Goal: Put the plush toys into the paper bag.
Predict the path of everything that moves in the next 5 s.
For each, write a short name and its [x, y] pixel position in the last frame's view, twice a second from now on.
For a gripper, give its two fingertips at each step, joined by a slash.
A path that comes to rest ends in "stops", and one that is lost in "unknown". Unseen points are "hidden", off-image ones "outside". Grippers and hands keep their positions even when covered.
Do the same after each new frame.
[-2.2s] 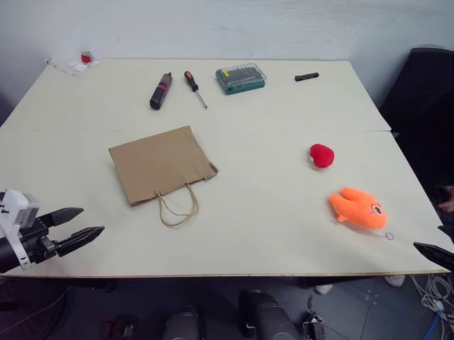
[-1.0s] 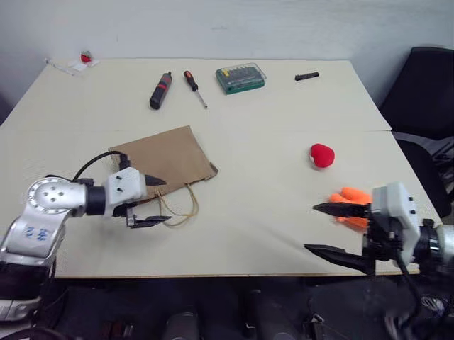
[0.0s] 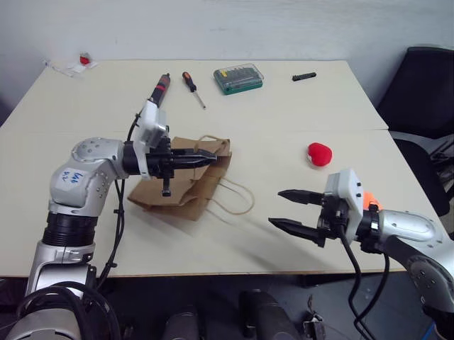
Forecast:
brown paper bag: [184, 178] [189, 184] [195, 192] [202, 194] [206, 186] [209, 184] [217, 184] [220, 184] stops
orange plush toy: [356, 206] [356, 206] [351, 203] [347, 200] [347, 200] [349, 202] [356, 205] [358, 206] [354, 206] [315, 197] [255, 187]
red plush heart: [319, 154] [319, 154] [314, 152] [309, 151] [309, 151] [312, 152] [319, 154] stops
left gripper: [216, 155]/[217, 159] [224, 156]/[224, 160] [239, 155]/[240, 158] [246, 145]/[247, 148] [240, 125]/[241, 128] [237, 119]/[238, 123] [234, 133]/[235, 136] [234, 139]/[235, 142] [235, 139]/[236, 142] [237, 135]/[237, 138] [246, 133]/[247, 136]
right gripper: [277, 193]/[268, 220] [223, 190]/[221, 196] [201, 199]/[201, 203] [191, 198]/[190, 207] [187, 186]/[186, 199] [215, 187]/[211, 200] [285, 197]/[277, 209] [358, 209]/[339, 227] [368, 208]/[353, 221] [325, 197]/[321, 205] [260, 182]/[259, 191]

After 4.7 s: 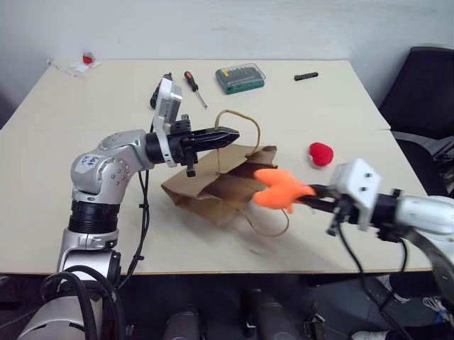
brown paper bag: [220, 182] [219, 181] [210, 177] [211, 176] [212, 175] [210, 175] [206, 177] [208, 175] [207, 174] stops
orange plush toy: [282, 189] [236, 186] [215, 180] [217, 181] [219, 181] [218, 182] [215, 183] [220, 181] [223, 178] [219, 180] [217, 181]
red plush heart: [321, 154] [319, 153] [319, 153] [319, 153] [319, 153] [317, 149] [292, 151] [233, 161] [223, 157] [222, 165] [221, 167]
left gripper: [239, 132]/[240, 135] [251, 133]/[252, 137] [248, 130]/[248, 134] [242, 127]/[243, 130] [237, 123]/[238, 126] [238, 123]/[239, 126] [238, 125]/[238, 128] [244, 130]/[245, 133] [251, 134]/[251, 137] [244, 132]/[245, 134] [243, 129]/[244, 132]
right gripper: [292, 188]/[290, 198] [239, 178]/[238, 186] [216, 178]/[214, 186] [294, 178]/[277, 186] [371, 178]/[340, 186] [339, 157]/[321, 161] [292, 150]/[285, 156] [226, 162]/[223, 168] [221, 154]/[216, 163] [236, 150]/[220, 166] [253, 163]/[238, 176]

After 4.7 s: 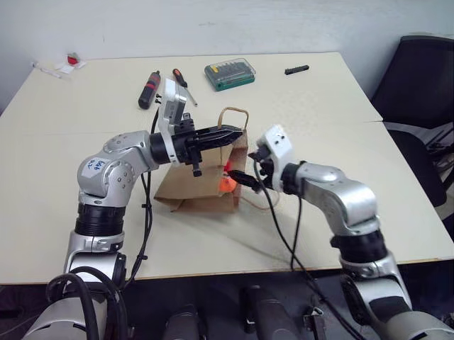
brown paper bag: [204, 174] [203, 174] [201, 174] [213, 167] [247, 144] [240, 147] [242, 147] [245, 144] [246, 141] [262, 158] [278, 176]
orange plush toy: [218, 181] [217, 181] [216, 182] [225, 173] [252, 145] [238, 151] [239, 151] [241, 148] hidden hidden hidden
red plush heart: [222, 166] [221, 167] [219, 168] [228, 160] [250, 136] [250, 140] [252, 140] hidden hidden hidden hidden
left gripper: [243, 130]/[243, 132] [244, 128]/[244, 131] [245, 127]/[245, 130] [240, 118]/[241, 121] [232, 86]/[233, 88] [225, 99]/[229, 105] [192, 125]/[207, 144] [211, 151]/[229, 175] [224, 147]/[238, 165] [237, 157]/[242, 165] [238, 166]/[240, 175]
right gripper: [248, 155]/[227, 172] [257, 169]/[245, 178] [266, 182]/[264, 184] [266, 178]/[264, 180] [299, 108]/[298, 111] [282, 126]/[276, 133] [305, 131]/[282, 154] [271, 165]/[261, 174] [252, 169]/[249, 172] [315, 179]/[304, 194] [367, 194]/[346, 220]

